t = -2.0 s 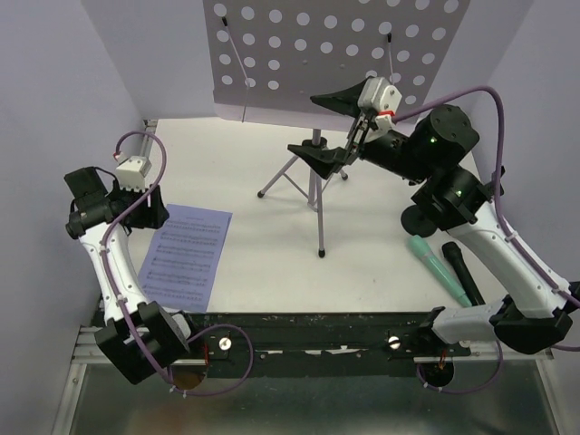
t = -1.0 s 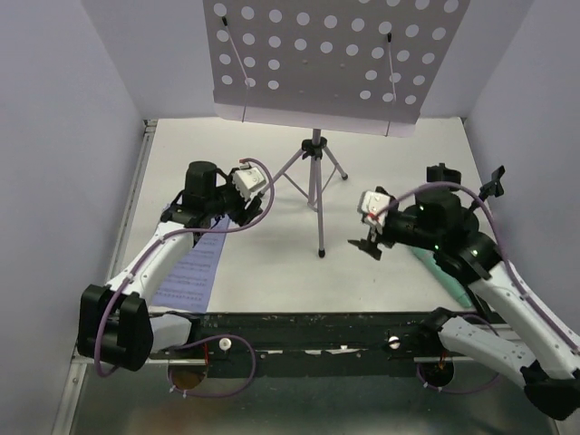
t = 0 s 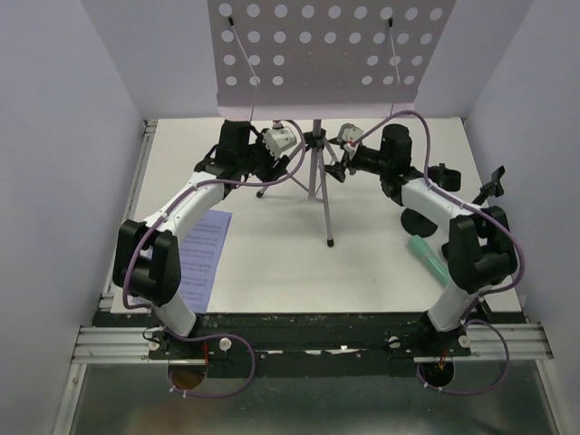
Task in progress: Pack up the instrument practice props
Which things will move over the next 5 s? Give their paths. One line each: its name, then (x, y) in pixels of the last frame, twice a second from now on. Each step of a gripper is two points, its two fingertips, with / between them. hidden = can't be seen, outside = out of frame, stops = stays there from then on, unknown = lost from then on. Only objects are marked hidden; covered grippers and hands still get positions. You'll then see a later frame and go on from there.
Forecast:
lilac perforated music stand: (323, 78) (319, 76) (314, 75) (303, 72) (289, 69) (289, 69) (290, 70) (300, 79) (327, 99) (331, 104) (331, 106)
robot's left gripper: (277, 156)/(287, 172) (283, 156)/(291, 170) (278, 149)/(285, 162) (263, 143)/(270, 158) (239, 152)/(255, 178) (245, 172)/(259, 199) (247, 175)/(260, 202) (248, 172)/(262, 198) (279, 161)/(290, 179) (300, 162)/(306, 176) (308, 163)/(309, 165)
robot's right gripper: (318, 167)/(327, 143) (322, 144)/(323, 142) (335, 177)/(339, 170) (307, 196)/(311, 180) (321, 179)/(329, 161) (306, 147)/(314, 131) (296, 143)/(298, 135) (308, 152)/(310, 147) (328, 174)/(331, 169) (330, 180)/(334, 175) (331, 180)/(335, 176)

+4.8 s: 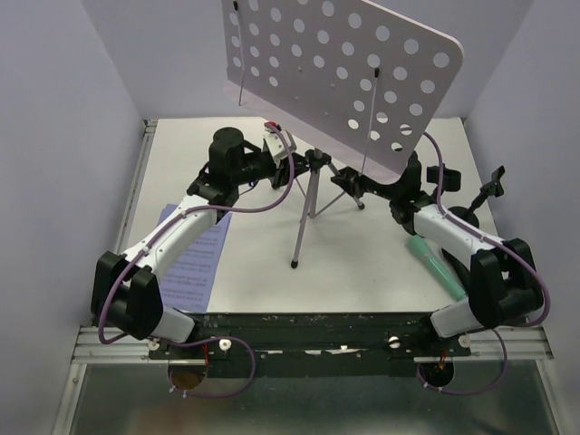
lilac perforated music stand: (333, 104) (329, 108) (326, 110) (323, 112) (322, 113) (324, 114) (324, 114) (324, 113) (319, 114) (314, 114) (313, 114)
robot's left gripper: (306, 160)/(310, 168) (309, 164)/(309, 164) (304, 165)/(304, 165) (290, 163)/(293, 156) (253, 180)/(272, 202) (288, 156)/(293, 176) (305, 172)/(305, 186) (307, 172)/(307, 172) (301, 166)/(301, 166) (287, 161)/(293, 162) (285, 160)/(293, 160)

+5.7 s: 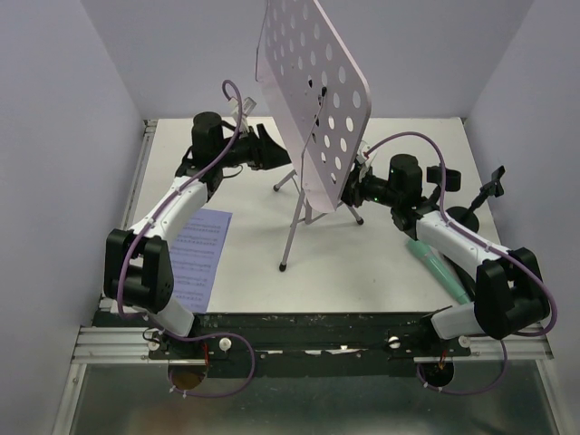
robot's left gripper: (286, 157)/(296, 158) (282, 187)/(295, 187) (284, 164)/(299, 170) (282, 152)/(299, 157) (271, 153)/(286, 160) (284, 164)/(297, 176) (285, 162)/(299, 171) (287, 155)/(300, 164) (290, 151)/(299, 157) (288, 167)/(298, 172) (288, 162)/(299, 171)

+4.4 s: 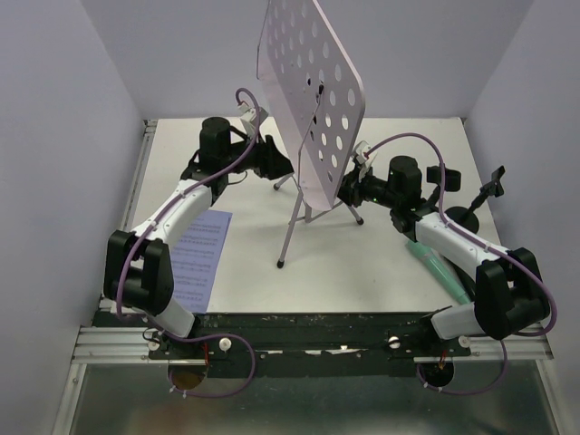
robot's left gripper: (289, 162)/(298, 167) (288, 163)/(299, 172) (286, 156)/(298, 162) (283, 154)/(296, 157) (283, 153)/(295, 157) (277, 171)/(290, 176) (286, 167)/(299, 175) (285, 149)/(299, 158) (279, 149)/(295, 156) (278, 155)/(293, 162) (281, 158)/(294, 167)

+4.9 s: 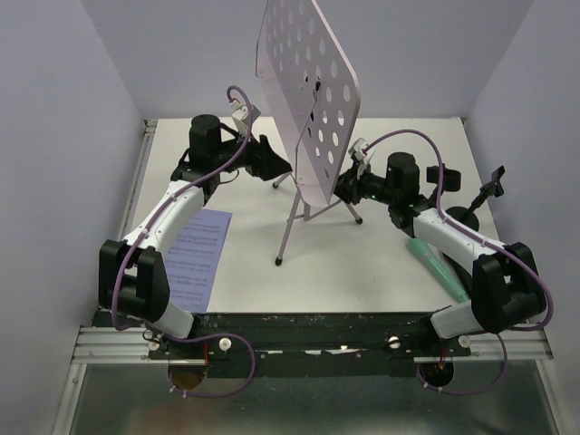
robot's left gripper: (280, 157)/(293, 166) (283, 157)/(295, 167) (280, 151)/(293, 159) (278, 150)/(292, 156) (267, 190)/(284, 195) (256, 188)/(275, 198) (252, 197)/(268, 211) (256, 185)/(271, 202) (268, 166)/(281, 183) (288, 169)/(294, 186) (293, 171)/(296, 185)
robot's right gripper: (328, 187)/(331, 183) (328, 187)/(331, 183) (328, 187)/(331, 183) (328, 187)/(331, 183) (327, 187)/(331, 183) (333, 204)/(347, 188) (320, 160)/(333, 142) (300, 154)/(309, 137) (296, 134)/(298, 130) (296, 141)/(297, 136) (299, 141)/(301, 136)

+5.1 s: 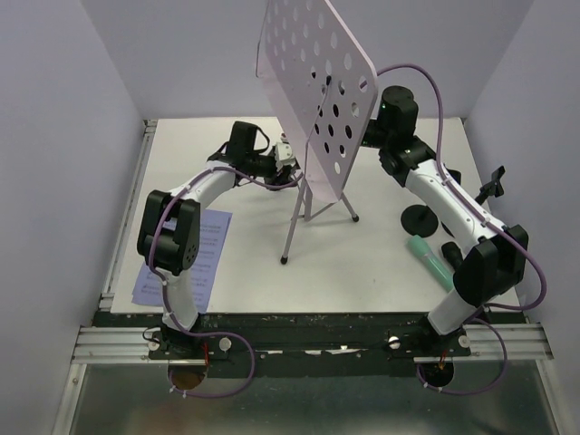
lilac perforated music stand: (315, 107) (324, 105) (327, 101) (318, 108) (303, 130) (298, 156) (303, 169) (308, 174) (311, 181) (311, 182) (318, 182)
robot's left gripper: (296, 173)/(297, 185) (300, 178)/(301, 188) (298, 186)/(298, 191) (295, 207)/(296, 211) (284, 237)/(286, 241) (281, 256)/(283, 258) (281, 249)/(283, 250) (282, 243)/(284, 243) (280, 242)/(282, 241) (283, 245)/(285, 245) (293, 244)/(296, 244)
robot's right gripper: (300, 141)/(301, 136) (305, 141)/(306, 136) (308, 141)/(309, 136) (305, 120)/(306, 118) (289, 140)/(291, 140) (286, 166)/(288, 168) (292, 171)/(297, 175) (302, 184)/(321, 194) (312, 187)/(331, 195) (306, 203)/(328, 208) (298, 212)/(322, 216)

